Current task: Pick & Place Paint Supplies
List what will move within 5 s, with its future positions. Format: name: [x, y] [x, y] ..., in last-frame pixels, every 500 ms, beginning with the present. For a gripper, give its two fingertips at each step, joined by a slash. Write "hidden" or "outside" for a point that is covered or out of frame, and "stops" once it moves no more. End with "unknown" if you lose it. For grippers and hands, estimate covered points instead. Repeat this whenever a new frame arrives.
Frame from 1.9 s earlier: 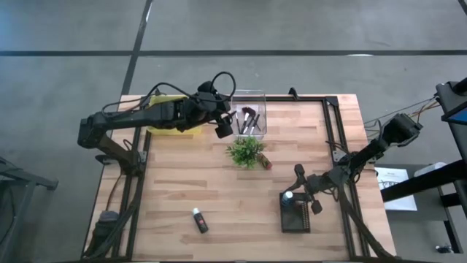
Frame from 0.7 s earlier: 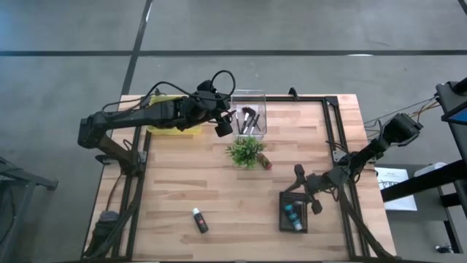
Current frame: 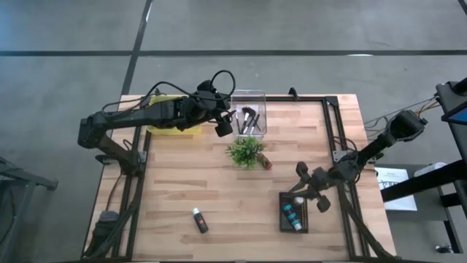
black paint bottle: [200, 221] [200, 221] [200, 221] [200, 221] [200, 221] [201, 221] [203, 220] [213, 213] [236, 192] [258, 162] [268, 146]
robot's left gripper: [228, 95]/[235, 110] [222, 131]/[225, 145] [198, 189]/[191, 204] [197, 200]/[187, 211] [198, 206]/[190, 213] [199, 207]/[192, 214] [203, 210]/[197, 216] [208, 209]/[204, 214] [233, 181]/[232, 187] [257, 146]/[257, 153] [259, 144]/[260, 151]
robot's right gripper: [291, 195]/[289, 192] [303, 172]/[301, 169] [310, 145]/[307, 130] [319, 133]/[318, 117] [319, 127]/[320, 112] [312, 128]/[313, 113] [312, 126]/[314, 112] [308, 130]/[310, 116] [295, 146]/[297, 130] [292, 147]/[294, 129] [280, 151]/[281, 133]

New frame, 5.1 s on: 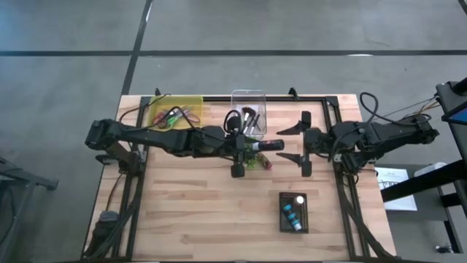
black paint bottle: [269, 145] [269, 145] [269, 145] [277, 151] [290, 181] [294, 206] [293, 215] [293, 214] [291, 204] stops
robot's left gripper: [260, 143]/[261, 150] [260, 142]/[260, 150] [260, 143]/[260, 150] [249, 121]/[253, 139] [214, 88]/[224, 106] [215, 102]/[222, 119] [216, 107]/[223, 125] stops
robot's right gripper: [277, 152]/[278, 134] [276, 151]/[276, 135] [275, 148]/[275, 141] [278, 145]/[279, 139] [294, 181]/[292, 176] [294, 208]/[291, 203] [291, 216]/[288, 212] [290, 216]/[288, 212] [285, 203]/[283, 197] [287, 198]/[286, 192] [289, 201]/[287, 195]

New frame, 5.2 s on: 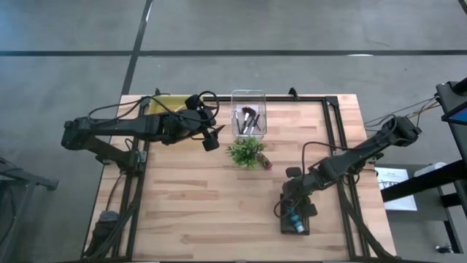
red paint bottle: [263, 160] [263, 160] [263, 160] [263, 160] [263, 160] [264, 160] [265, 161] [267, 161] [268, 157] [271, 160] [275, 167]
robot's right gripper: [290, 203]/[288, 197] [289, 206]/[287, 199] [290, 210]/[285, 198] [287, 207]/[283, 192] [266, 162]/[273, 151] [262, 173]/[270, 162] [265, 169]/[273, 161] [268, 168]/[273, 162] [268, 161]/[273, 155] [269, 160]/[271, 155] [281, 169]/[283, 165]

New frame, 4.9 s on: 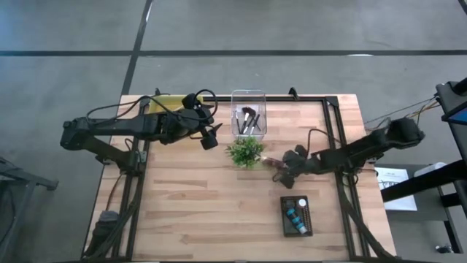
red paint bottle: [273, 163] [286, 186] [298, 209] [304, 229] hidden hidden hidden hidden [294, 221] stops
robot's left gripper: [214, 106]/[222, 123] [214, 106]/[222, 123] [214, 107]/[221, 123] [214, 107]/[221, 123] [214, 107]/[221, 123] [213, 107]/[221, 124] [213, 111]/[220, 127] [213, 111]/[220, 127] [212, 110]/[219, 127] [201, 118]/[204, 133] [192, 129]/[193, 143]
robot's right gripper: [276, 168]/[278, 164] [298, 168]/[300, 163] [316, 207]/[316, 201] [318, 234]/[319, 228] [312, 226]/[315, 219] [307, 229]/[309, 222] [307, 229]/[308, 222] [303, 230]/[306, 218] [304, 224]/[310, 213] [300, 176]/[305, 167] [313, 139]/[317, 132]

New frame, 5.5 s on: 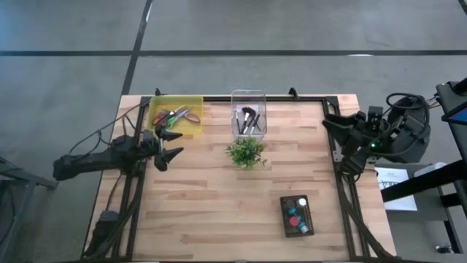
robot's right gripper: [324, 121]/[327, 115] [329, 116]/[332, 109] [326, 123]/[331, 111] [323, 163]/[320, 148] [310, 190]/[303, 176] [298, 174]/[294, 162] [297, 165]/[295, 152] stops

